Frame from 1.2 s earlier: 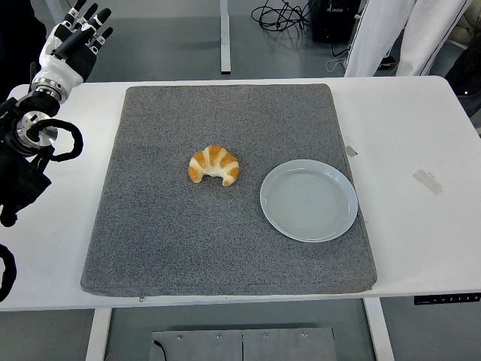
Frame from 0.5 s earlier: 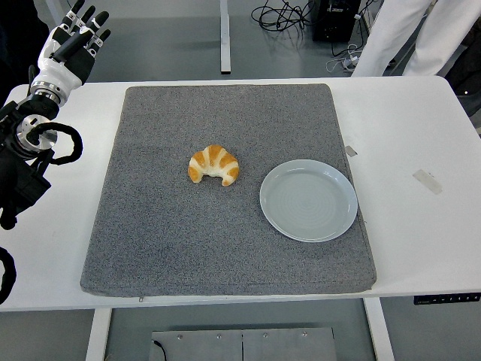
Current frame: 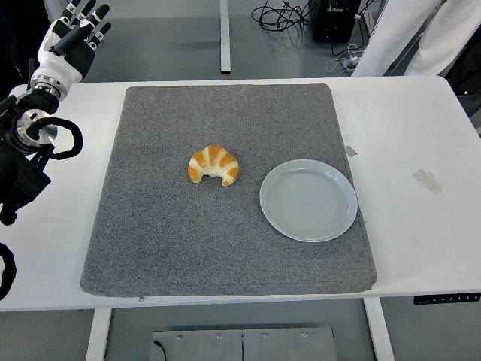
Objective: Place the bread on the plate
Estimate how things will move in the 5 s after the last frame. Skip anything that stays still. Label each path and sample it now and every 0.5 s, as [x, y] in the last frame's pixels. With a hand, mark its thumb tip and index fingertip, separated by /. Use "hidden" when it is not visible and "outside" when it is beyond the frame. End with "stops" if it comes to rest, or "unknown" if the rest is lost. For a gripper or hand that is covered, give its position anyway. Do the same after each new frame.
croissant: [213, 165] [213, 165] [213, 165] [213, 165] [213, 165] [213, 165] [213, 165] [213, 165] [214, 168] [216, 149] [227, 123]
left robot hand: [107, 6]/[80, 0] [132, 24]/[106, 4] [195, 79]/[183, 26] [207, 124]/[220, 63] [209, 163]/[231, 112] [214, 189]/[242, 142] [203, 184]/[229, 137] [207, 183]/[230, 141] [210, 184]/[231, 152] [213, 163]/[232, 137] [224, 135]/[244, 111]

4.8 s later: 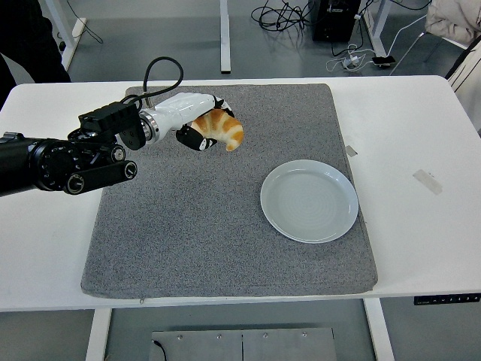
croissant: [218, 129] [239, 116] [298, 151] [281, 160] [289, 168] [295, 185] [292, 193] [289, 197] stops
left robot hand: [216, 141]/[234, 116] [235, 127]/[259, 104] [291, 161]/[318, 141] [275, 170]/[300, 149] [284, 177]/[310, 157] [289, 192]/[318, 176] [285, 199]/[314, 184] [281, 205]/[311, 187] [283, 203]/[321, 170] [297, 68]/[289, 3] [182, 28]/[149, 0]

